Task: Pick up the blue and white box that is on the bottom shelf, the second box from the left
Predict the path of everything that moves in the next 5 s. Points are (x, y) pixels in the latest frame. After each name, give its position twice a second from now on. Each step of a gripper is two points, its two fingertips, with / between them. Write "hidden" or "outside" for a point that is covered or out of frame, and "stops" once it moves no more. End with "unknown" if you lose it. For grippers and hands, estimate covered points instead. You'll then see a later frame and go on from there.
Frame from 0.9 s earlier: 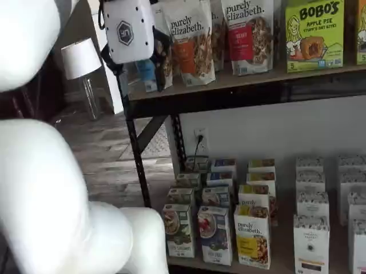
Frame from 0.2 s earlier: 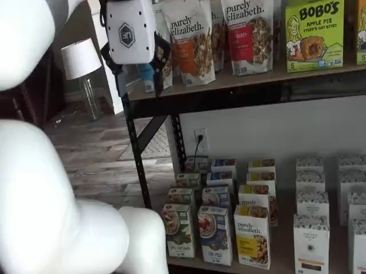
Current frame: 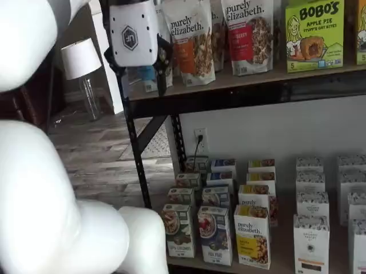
gripper: (127, 92)/(160, 92) (134, 106)/(166, 105) (138, 121)/(169, 120) (144, 138)/(172, 138) (150, 153)/(177, 153) (156, 163)/(182, 163) (160, 169)/(185, 169) (172, 178)/(196, 177) (176, 184)/(199, 184) (177, 189)/(199, 189) (181, 196)/(202, 196)

